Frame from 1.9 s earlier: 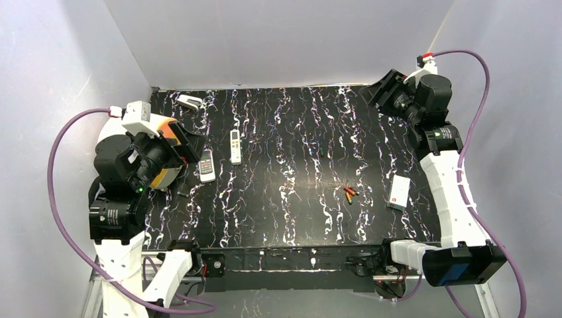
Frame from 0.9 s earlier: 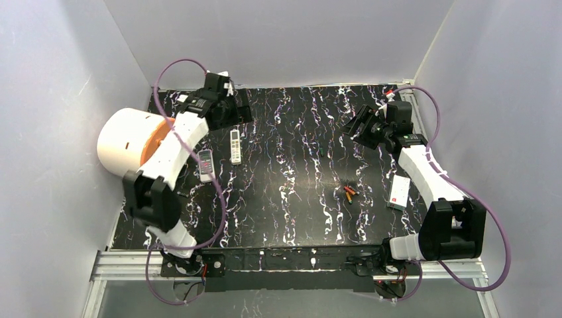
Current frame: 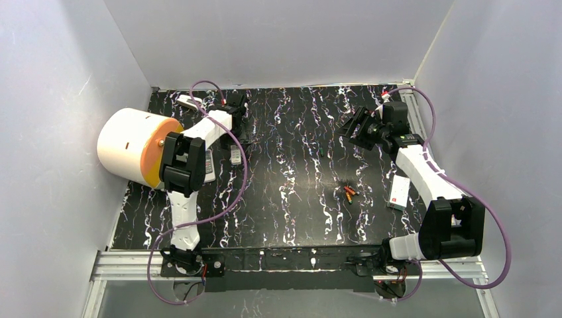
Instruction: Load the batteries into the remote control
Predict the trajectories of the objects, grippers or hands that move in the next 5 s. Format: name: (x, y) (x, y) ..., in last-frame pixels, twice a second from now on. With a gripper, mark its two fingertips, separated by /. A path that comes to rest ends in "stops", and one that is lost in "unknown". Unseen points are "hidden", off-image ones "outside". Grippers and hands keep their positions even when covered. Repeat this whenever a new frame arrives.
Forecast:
white remote control: (235, 147) (235, 147) (253, 132) (277, 96) (277, 97) (272, 102) (264, 112) (264, 135) (262, 150) (260, 157) (257, 159)
robot's left gripper: (229, 149)/(243, 147) (231, 151)/(239, 150) (248, 139)/(255, 137) (277, 103)/(279, 101) (279, 102)/(280, 99) (275, 107)/(277, 105) (263, 111)/(275, 107) (258, 137)/(268, 132) (261, 154)/(268, 150) (261, 158)/(269, 153) (262, 157)/(265, 155)
robot's right gripper: (337, 131)/(349, 139) (336, 136)/(348, 144) (300, 137)/(312, 142) (286, 120)/(290, 122) (278, 123)/(276, 122) (266, 122)/(265, 123) (261, 133)/(265, 130) (271, 169)/(276, 161) (277, 170)/(282, 162) (276, 175)/(280, 166) (271, 173)/(275, 163)

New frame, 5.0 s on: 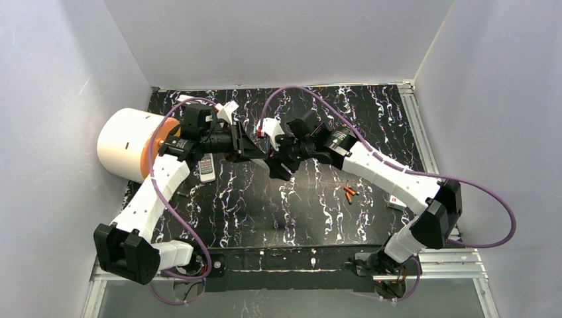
white remote control: (257, 159) (255, 139) (258, 130) (259, 128) (260, 128) (256, 124) (256, 126) (256, 132) (250, 139) (250, 145) (258, 150)
white battery cover: hidden (270, 146) (272, 137) (273, 134) (274, 134) (273, 130) (275, 134) (279, 140) (285, 153) (293, 173) (301, 189)
robot's left gripper: (262, 157)/(265, 155) (256, 138)/(258, 136) (259, 127)/(260, 124) (258, 125)/(259, 122) (259, 123)/(259, 120) (254, 119)/(255, 116) (254, 124)/(255, 121) (255, 128)/(257, 126) (250, 137)/(252, 135) (250, 143)/(253, 141) (254, 145)/(257, 143)
robot's right gripper: (269, 176)/(276, 160) (276, 146)/(289, 140) (271, 126)/(275, 133) (262, 125)/(262, 130) (266, 125)/(265, 127) (267, 120)/(267, 127) (268, 126)/(270, 135) (275, 134)/(276, 138) (279, 145)/(279, 145) (295, 178)/(296, 178) (301, 184)/(315, 187)

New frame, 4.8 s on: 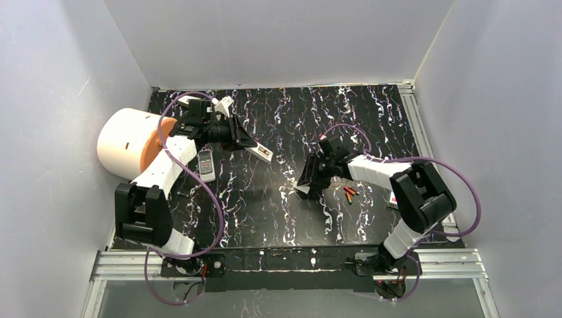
white remote control: (254, 148) (265, 154) (266, 160) (261, 160) (259, 152) (260, 142) (259, 142) (253, 145) (247, 152) (250, 158) (253, 160)
robot's left gripper: (253, 146)/(256, 144) (262, 147)/(265, 146) (268, 158)/(269, 160) (267, 161)/(268, 164) (261, 134)/(266, 139) (262, 129)/(263, 130) (264, 129)/(266, 131) (261, 127)/(263, 127) (243, 141)/(246, 140) (251, 145)/(254, 145) (254, 147)/(257, 147)
robot's right gripper: (298, 184)/(308, 187) (292, 173)/(306, 169) (279, 176)/(281, 164) (271, 179)/(271, 177) (262, 169)/(262, 167) (262, 159)/(262, 158) (262, 162)/(261, 161) (265, 163)/(267, 157) (304, 154)/(318, 153) (318, 162)/(331, 161) (318, 149)/(325, 149)

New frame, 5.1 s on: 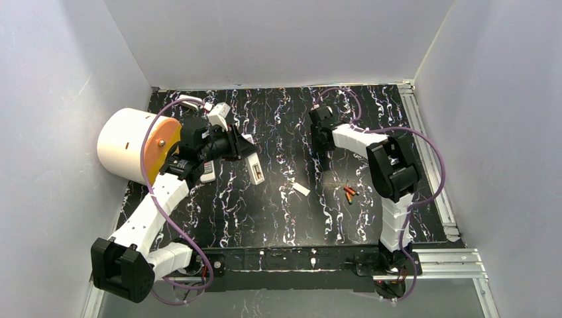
white remote control: (253, 160) (253, 160) (253, 161) (258, 157) (263, 150) (266, 141) (268, 135) stops
robot's left gripper: (254, 148)/(257, 148) (254, 148)/(257, 148) (254, 149)/(257, 149) (259, 148)/(262, 147) (265, 140)/(267, 139) (270, 127)/(272, 127) (272, 120)/(273, 119) stops
robot's right gripper: (317, 150)/(323, 150) (316, 150)/(321, 150) (317, 150)/(318, 150) (308, 139)/(309, 139) (283, 134)/(284, 133) (273, 138)/(274, 138) (271, 140)/(272, 139) (271, 139)/(271, 138) (271, 141)/(272, 140) (270, 144)/(273, 141) (271, 138)/(275, 135)

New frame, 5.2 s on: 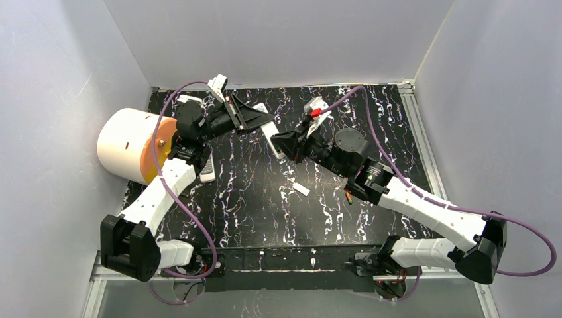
robot's right gripper: (272, 137)/(274, 135) (268, 137)/(276, 131) (287, 122)/(301, 124) (273, 136)/(280, 146) (269, 129)/(272, 140) (265, 130)/(268, 137) (265, 131)/(267, 136) (265, 131)/(266, 134) (268, 129)/(269, 136) (272, 131)/(273, 133) (272, 134)/(273, 136)

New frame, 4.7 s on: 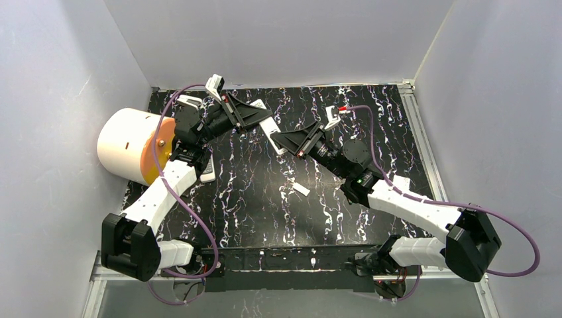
white remote control: (269, 127) (267, 133) (259, 150) (258, 157) (259, 159) (259, 159) (260, 160) (267, 160) (279, 161) stops
green and black battery: hidden (273, 149) (263, 164) (261, 172) (261, 174) (261, 174) (262, 174) (269, 174) (281, 173) stops
orange and black battery: hidden (349, 199) (349, 199) (349, 199) (349, 199) hidden hidden hidden (298, 172) (291, 172) (288, 172)
robot's left gripper: (272, 113)/(272, 111) (272, 117)/(272, 115) (261, 137)/(263, 138) (262, 146)/(264, 147) (263, 146)/(265, 148) (263, 146)/(265, 148) (263, 146)/(265, 148) (269, 149)/(271, 149) (284, 154)/(286, 152) stops
robot's right gripper: (272, 134)/(273, 135) (277, 132)/(281, 136) (318, 128)/(333, 134) (348, 184)/(362, 187) (346, 198)/(356, 198) (346, 198)/(350, 199) (345, 198)/(346, 198) (323, 172)/(324, 173) (304, 168)/(305, 168) (288, 176)/(289, 176) (288, 174)/(289, 174)

